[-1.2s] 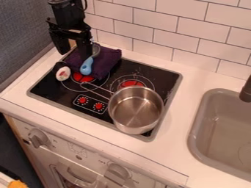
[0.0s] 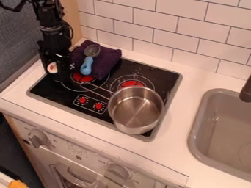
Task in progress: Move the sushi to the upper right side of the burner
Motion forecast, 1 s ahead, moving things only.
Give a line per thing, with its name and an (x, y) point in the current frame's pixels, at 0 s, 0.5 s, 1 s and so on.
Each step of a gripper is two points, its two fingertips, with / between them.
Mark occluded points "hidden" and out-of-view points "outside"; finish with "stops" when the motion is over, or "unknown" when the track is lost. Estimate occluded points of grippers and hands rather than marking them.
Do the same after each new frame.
sushi roll toy: (55, 66) (85, 45) (132, 46)
black robot gripper: (50, 74)/(62, 81) (81, 54)/(91, 60) (127, 55)/(136, 61)

